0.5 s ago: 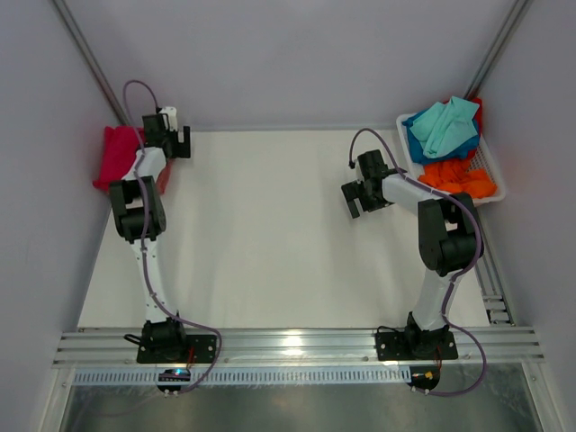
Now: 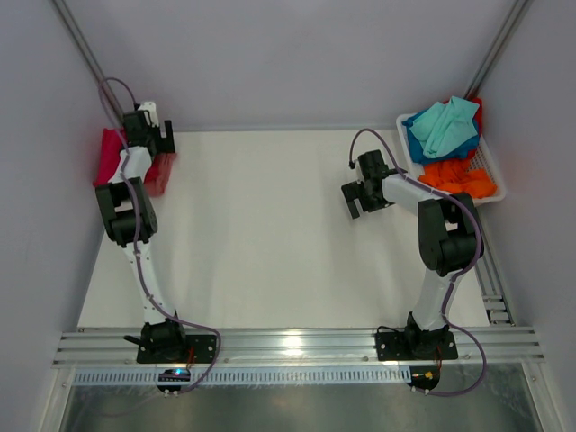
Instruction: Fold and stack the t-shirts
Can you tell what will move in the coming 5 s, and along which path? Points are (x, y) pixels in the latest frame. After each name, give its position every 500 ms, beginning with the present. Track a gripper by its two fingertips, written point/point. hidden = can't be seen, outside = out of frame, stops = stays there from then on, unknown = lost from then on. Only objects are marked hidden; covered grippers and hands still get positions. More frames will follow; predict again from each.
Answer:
robot's left gripper: (143, 147)/(170, 145) (158, 150)/(182, 149) (169, 129)/(191, 128) (152, 116)/(179, 112) (149, 177)/(181, 176) (130, 180)/(162, 173) (156, 184)/(185, 181) (160, 186)/(187, 183) (172, 205)/(194, 202) (187, 209)/(212, 210) (188, 208)/(213, 210)
robot's right gripper: (357, 216)/(383, 207) (357, 216)/(383, 207) (356, 216)/(382, 207) (372, 195)/(401, 189) (393, 174)/(425, 173) (382, 168)/(415, 169) (359, 179)/(388, 169) (355, 182)/(382, 170) (368, 180)/(397, 174) (372, 202)/(401, 198) (380, 214)/(409, 212)

